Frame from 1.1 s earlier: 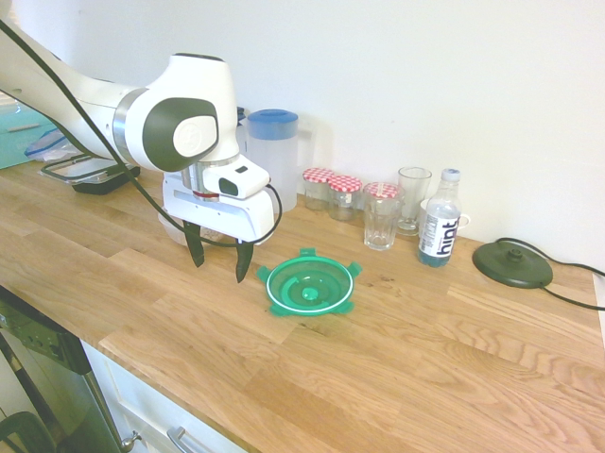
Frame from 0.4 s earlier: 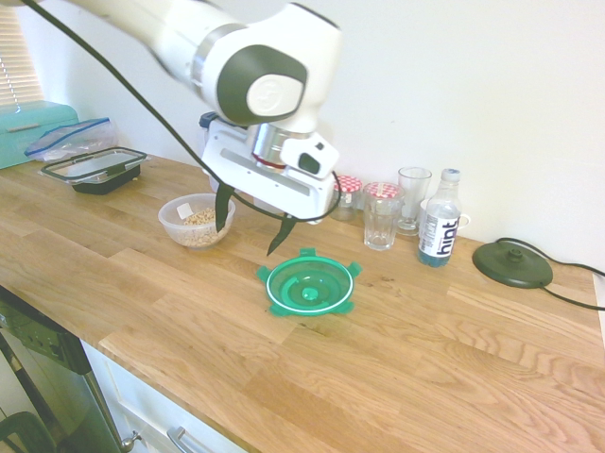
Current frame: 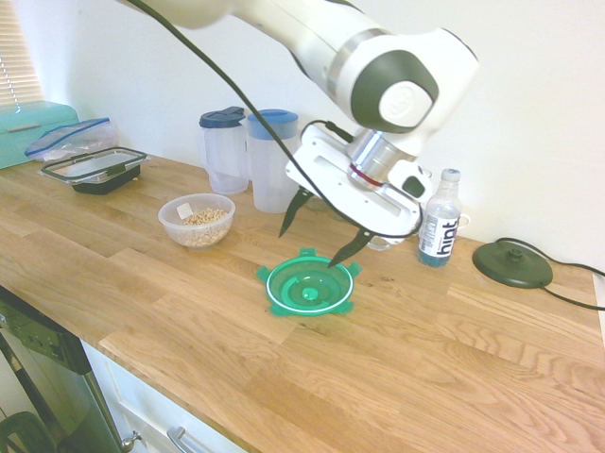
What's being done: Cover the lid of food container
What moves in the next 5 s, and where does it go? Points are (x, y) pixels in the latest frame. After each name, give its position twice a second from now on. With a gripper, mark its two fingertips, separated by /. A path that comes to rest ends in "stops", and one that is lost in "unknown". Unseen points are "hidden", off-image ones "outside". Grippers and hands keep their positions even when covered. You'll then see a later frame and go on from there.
green round lid: (309, 285) (309, 285) (309, 285) (309, 285) (307, 283) (299, 281) (294, 282) (305, 271) (325, 228) (312, 194) (274, 182)
gripper: (324, 261)/(283, 234) (371, 289)/(334, 259) (354, 297)/(320, 269) (338, 305)/(305, 277) (337, 308)/(305, 281) (324, 304)/(308, 291) (315, 302)/(311, 299) (331, 291)/(331, 291) (357, 219)/(357, 219) (334, 178)/(334, 178) (291, 159)/(291, 159)

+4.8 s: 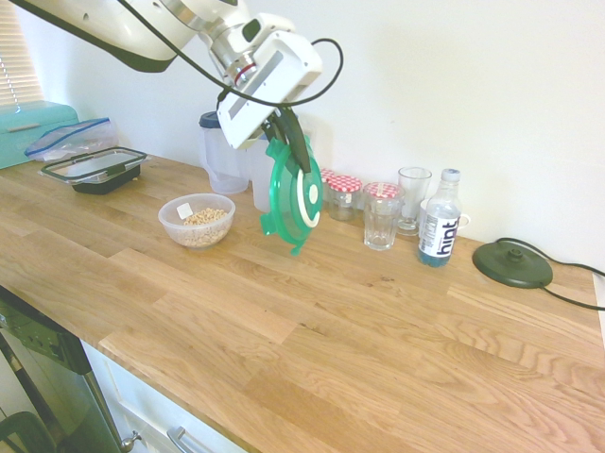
green round lid: (294, 193) (244, 165) (220, 167) (199, 170) (195, 177) (191, 185) (188, 191) (188, 196) (188, 200) (187, 204) (187, 206)
gripper: (309, 170)/(309, 170) (244, 140)/(244, 140) (200, 136)/(200, 136) (187, 145)/(187, 145) (181, 157)/(181, 157) (182, 164)/(182, 164) (176, 167)/(176, 167) (169, 173)/(169, 180) (156, 175)/(153, 191) (146, 165)/(137, 192) (134, 154)/(116, 173)

